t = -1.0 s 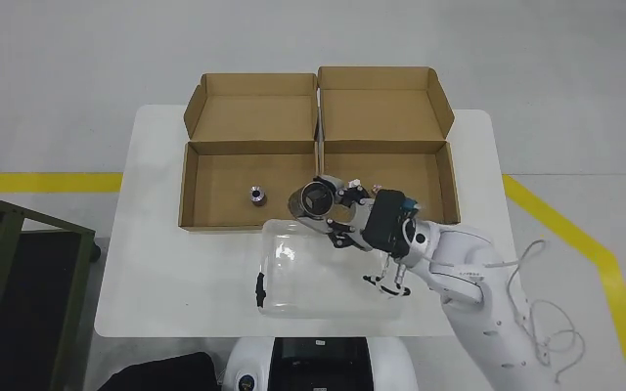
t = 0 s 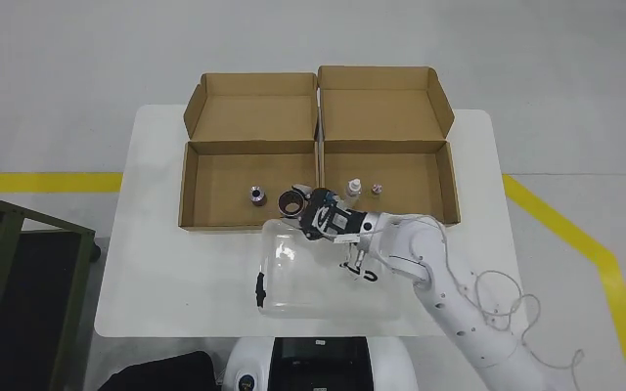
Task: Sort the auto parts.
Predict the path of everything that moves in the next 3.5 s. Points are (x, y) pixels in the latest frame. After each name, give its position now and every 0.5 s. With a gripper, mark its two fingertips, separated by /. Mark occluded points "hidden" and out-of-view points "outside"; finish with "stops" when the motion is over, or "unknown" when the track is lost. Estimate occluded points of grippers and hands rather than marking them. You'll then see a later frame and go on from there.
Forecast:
dark cylindrical metal sleeve: (291, 204) (285, 193) stops
robot's right gripper: (281, 218)/(293, 191) (275, 204)/(286, 181) (275, 202)/(285, 180) (274, 204)/(287, 176) (262, 199)/(294, 142) (298, 205)/(340, 145) (360, 211)/(415, 158) (402, 229)/(462, 182)

